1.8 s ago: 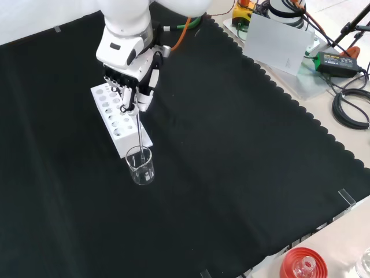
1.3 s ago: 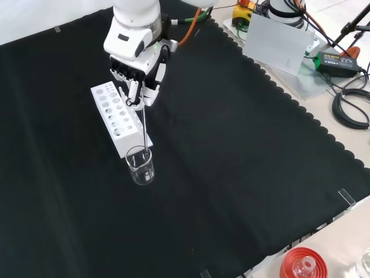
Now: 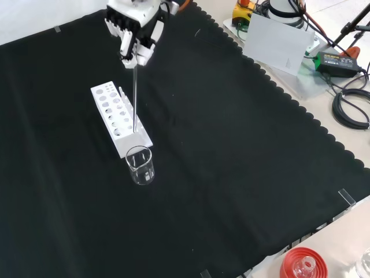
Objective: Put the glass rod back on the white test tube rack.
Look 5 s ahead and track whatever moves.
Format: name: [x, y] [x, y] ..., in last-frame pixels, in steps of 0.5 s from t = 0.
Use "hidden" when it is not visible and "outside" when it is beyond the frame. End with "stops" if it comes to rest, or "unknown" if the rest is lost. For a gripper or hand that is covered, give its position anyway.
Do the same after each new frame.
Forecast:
glass rod: [135, 88] [130, 76] [128, 74] [127, 77] [128, 81] [129, 84] [129, 88] stops
robot's hand: [137, 63] [130, 49] [127, 49] [126, 53] [127, 55] [129, 60] [127, 63] [124, 62] stops

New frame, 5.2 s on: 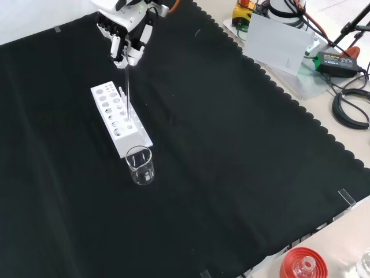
glass rod: [128, 88] [129, 90] [129, 93] [129, 98] [128, 105] [126, 110] [125, 114] [125, 115] stops
robot's hand: [127, 63] [129, 65] [130, 69] [129, 71] [127, 80] [124, 87] [122, 91] [122, 93] [119, 96] [117, 99] [115, 97]

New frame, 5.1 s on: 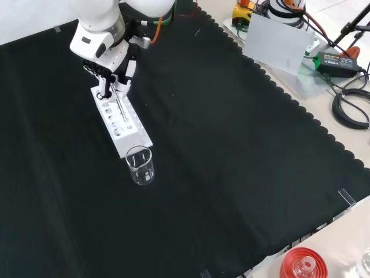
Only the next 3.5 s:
robot's hand: [116, 97] [115, 96] [119, 82] [120, 75] [120, 62] [124, 50] [125, 41] [119, 38]

